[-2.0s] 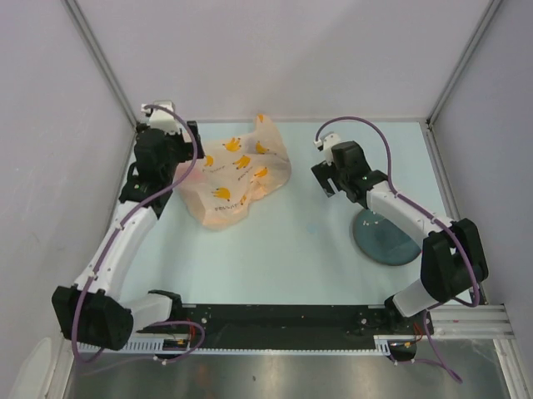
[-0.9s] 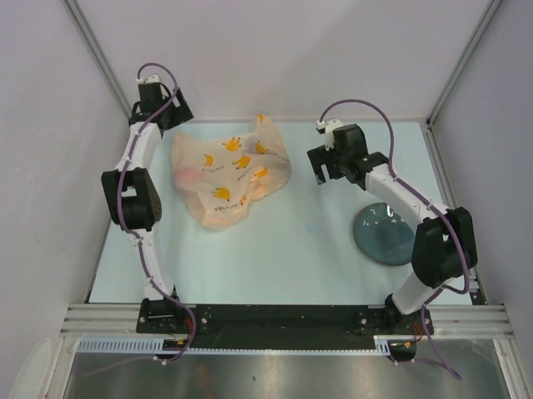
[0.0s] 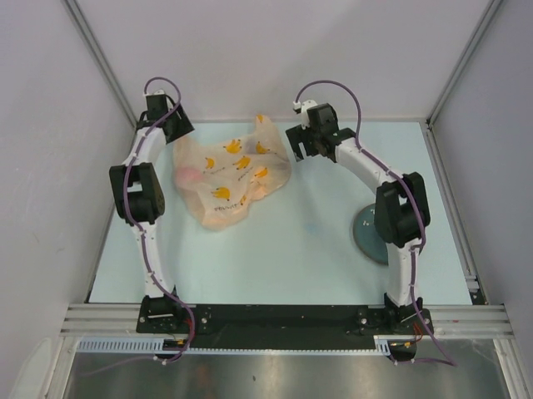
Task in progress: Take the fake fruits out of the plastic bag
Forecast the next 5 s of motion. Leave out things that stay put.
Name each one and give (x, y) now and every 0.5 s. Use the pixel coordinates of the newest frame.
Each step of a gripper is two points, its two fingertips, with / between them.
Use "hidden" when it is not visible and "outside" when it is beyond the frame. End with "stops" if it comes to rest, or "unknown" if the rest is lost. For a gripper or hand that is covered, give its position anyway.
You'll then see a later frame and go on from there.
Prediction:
peach plastic bag with banana print: (232, 175) (232, 174) (231, 162) (238, 174) (236, 179) (235, 175) (234, 135) (252, 136) (265, 178) (270, 173) (270, 175)
robot's left gripper: (179, 136)/(193, 129) (189, 139)/(191, 138) (207, 99)/(207, 99) (242, 123)/(242, 123) (243, 146)/(243, 146) (234, 146)/(234, 146) (210, 50)/(210, 50) (213, 110)/(213, 110) (221, 205)/(221, 205) (223, 180)/(223, 180) (222, 177)/(222, 177)
robot's right gripper: (296, 154)/(319, 144) (285, 154)/(307, 143) (276, 126)/(299, 118) (263, 131)/(283, 128) (248, 134)/(265, 132) (252, 125)/(252, 125) (266, 74)/(266, 74) (290, 93)/(290, 93) (313, 197)/(318, 193) (291, 157)/(305, 143) (268, 201)/(273, 194)

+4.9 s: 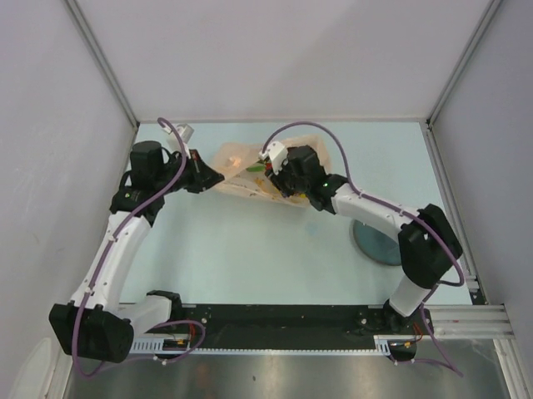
peach plastic bag with banana print: (272, 171) (264, 190) (263, 185) (266, 170) (265, 166) (260, 171) (258, 174) (262, 176) (266, 179) (264, 184) (262, 189)
red dragon fruit: (279, 164) hidden hidden (274, 169) (272, 170) (267, 172) (266, 174) (267, 177) (268, 179) hidden hidden
yellow pear: hidden (261, 188) (264, 187) (267, 185) (267, 186) (265, 190) (264, 193) (268, 197) (271, 201) (267, 202) (266, 203)
yellow banana: (306, 180) (281, 206) hidden hidden hidden hidden hidden hidden (302, 211) (292, 215) (284, 217)
dark red grape bunch: hidden (281, 199) (285, 195) (289, 188) (289, 186) (285, 186) (283, 186) (288, 188) (293, 189) stops
robot's left gripper: (223, 176)/(223, 176) (219, 190)/(220, 190) (229, 173)/(229, 173) (236, 130)/(236, 130) (222, 146)/(224, 146) (210, 154)/(216, 153) (206, 161)/(213, 161) (208, 160)/(214, 160) (212, 157)/(218, 155) (214, 159)/(214, 159) (203, 183)/(203, 183)
robot's right gripper: (273, 184)/(278, 178) (256, 221)/(259, 213) (265, 185)/(269, 179) (280, 164)/(284, 159) (270, 167)/(281, 153) (256, 175)/(268, 152) (256, 174)/(265, 150) (266, 177)/(271, 160) (266, 173)/(272, 157) (258, 184)/(262, 173) (228, 222)/(230, 212)

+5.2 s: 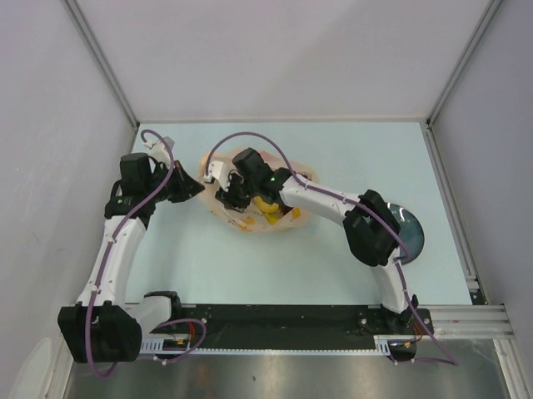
red dragon fruit: hidden hidden (259, 175) (255, 176) (252, 175) (252, 175) hidden hidden (269, 182) (259, 185) (290, 177)
yellow pear: (266, 202) (267, 204) hidden hidden (266, 200) (266, 201) (264, 202) (258, 201) (260, 204) (258, 209) (262, 203)
dark red grape bunch: (293, 194) (292, 192) (291, 191) (289, 196) (287, 199) (287, 199) (287, 196) (286, 190) hidden (282, 206) (284, 204)
robot's left gripper: (203, 187)/(203, 187) (201, 189)/(201, 189) (201, 191)/(201, 191) (201, 189)/(201, 189) (203, 181)/(203, 181) (203, 171)/(203, 171) (203, 176)/(203, 176) (203, 181)/(203, 181) (204, 184)/(204, 184) (203, 180)/(203, 180) (206, 176)/(206, 176)
robot's right gripper: (226, 207)/(229, 197) (232, 194)/(232, 188) (233, 200)/(230, 189) (230, 190)/(230, 190) (237, 140)/(237, 140) (232, 199)/(235, 171) (235, 195)/(233, 179) (227, 183)/(225, 174) (234, 180)/(234, 180) (229, 160)/(229, 160) (244, 147)/(244, 147)

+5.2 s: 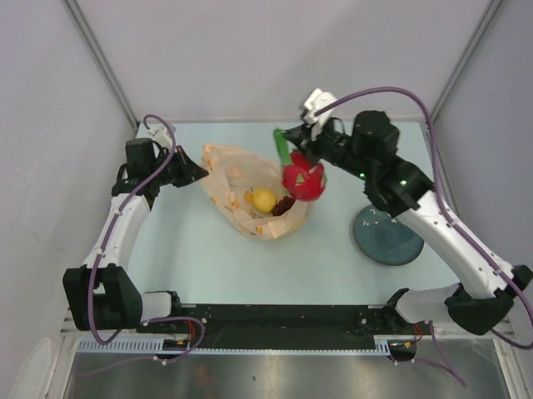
peach plastic bag with banana print: (257, 191) (257, 189) (257, 190) (257, 191) (257, 192) (258, 194) (257, 199) (257, 202) (255, 203) stops
red dragon fruit: (302, 174) (380, 215) (402, 240) (406, 236) (405, 230) stops
dark red grape bunch: (284, 204) (285, 203) (285, 203) (286, 203) (286, 203) (287, 203) hidden hidden hidden (281, 215) (281, 215)
robot's left gripper: (207, 172)/(207, 172) (206, 164)/(206, 164) (206, 168)/(206, 168) (206, 170)/(206, 170) (206, 173)/(206, 173) (207, 176)/(207, 176) (207, 180)/(207, 180) (205, 185)/(205, 185) (207, 193)/(207, 193) stops
robot's right gripper: (285, 132)/(285, 132) (373, 188)/(373, 188) (393, 205)/(393, 205) (392, 200)/(392, 200) (382, 203)/(388, 191) (322, 168)/(334, 153) (263, 210)/(267, 201) (294, 246)/(296, 238) (258, 211)/(264, 196) (250, 201)/(263, 180) (254, 214)/(265, 193)

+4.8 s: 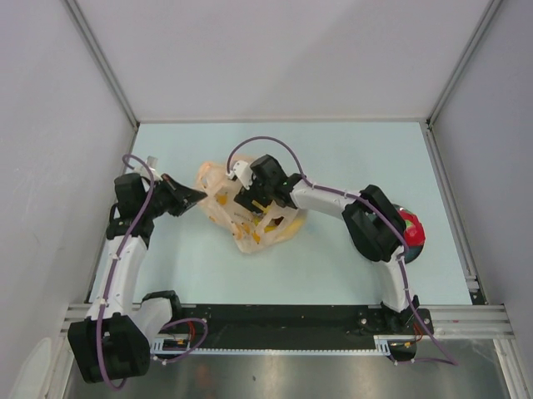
yellow pear: (261, 203) (261, 205) (227, 192) (319, 202) (373, 220) (375, 223) (374, 224) (373, 225) hidden hidden (373, 226)
robot's left gripper: (205, 194)/(205, 194) (205, 191)/(205, 191) (206, 190)/(206, 190) (205, 186)/(205, 186) (205, 185)/(205, 185) (199, 184)/(199, 184) (198, 187)/(198, 187) (197, 188)/(197, 188) (197, 189)/(197, 189) (196, 184)/(196, 184) (196, 191)/(196, 191)
robot's right gripper: (250, 208)/(262, 187) (259, 212)/(268, 194) (223, 207)/(227, 182) (312, 204)/(324, 183) (363, 223)/(383, 211) (366, 225)/(385, 212) (359, 225)/(380, 208) (318, 193)/(340, 172) (254, 203)/(264, 185) (280, 245)/(286, 233) (275, 213)/(280, 203)

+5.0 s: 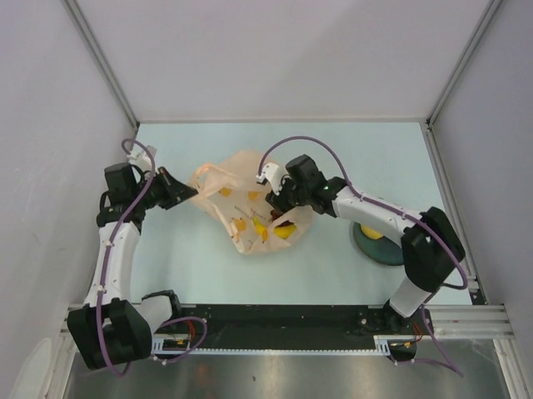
yellow banana: (280, 229) (271, 230) (270, 229) (265, 225) (254, 205) (273, 220) (293, 196) (398, 228) (392, 264) (387, 256) (385, 247)
robot's left gripper: (196, 191)/(196, 191) (199, 221)/(199, 221) (198, 217)/(198, 217) (197, 212)/(197, 212) (195, 199)/(195, 199) (195, 188)/(195, 188) (192, 175)/(192, 175) (192, 181)/(192, 181) (191, 184)/(191, 184) (188, 191)/(188, 191) (185, 192)/(185, 192)
robot's right gripper: (275, 213)/(279, 203) (273, 245)/(275, 232) (264, 234)/(265, 222) (260, 229)/(261, 219) (240, 206)/(242, 196) (260, 227)/(260, 218) (282, 205)/(284, 193) (384, 235)/(390, 225) (380, 280)/(382, 270) (375, 264)/(377, 255) (372, 257)/(375, 248)

